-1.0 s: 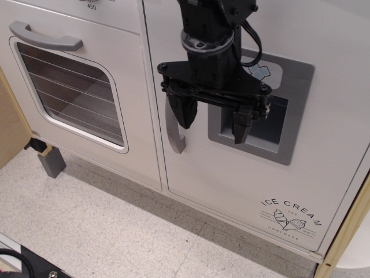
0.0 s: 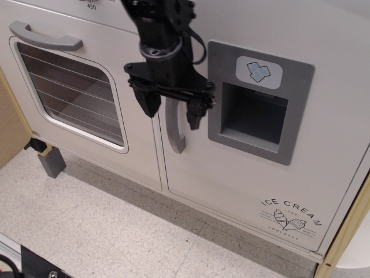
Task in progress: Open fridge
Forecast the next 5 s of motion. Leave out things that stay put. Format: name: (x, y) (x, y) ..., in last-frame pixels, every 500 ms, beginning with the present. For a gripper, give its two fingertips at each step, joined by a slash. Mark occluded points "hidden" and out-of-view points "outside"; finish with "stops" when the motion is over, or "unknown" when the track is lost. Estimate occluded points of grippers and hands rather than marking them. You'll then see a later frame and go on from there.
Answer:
white toy fridge door: (253, 111) (253, 111) (253, 111) (253, 112) (249, 116) (247, 117) (246, 118) (247, 117) (249, 116) (248, 116) (245, 119)
black robot gripper: (151, 117)/(194, 129) (141, 117)/(179, 132) (150, 123)/(186, 140) (156, 128)/(177, 137) (153, 142)/(165, 147) (102, 133)/(132, 136) (51, 123)/(99, 126) (52, 85)/(102, 78) (69, 59)/(117, 46) (80, 58)/(127, 45) (91, 64)/(138, 51)

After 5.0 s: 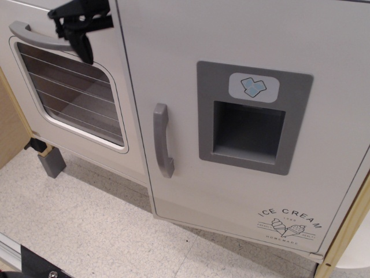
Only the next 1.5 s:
white toy fridge door: (245, 119) (238, 133) (238, 169) (267, 203)
black robot gripper: (91, 64)/(138, 51) (76, 104)/(130, 96) (84, 163)/(145, 155) (97, 201)/(165, 200)

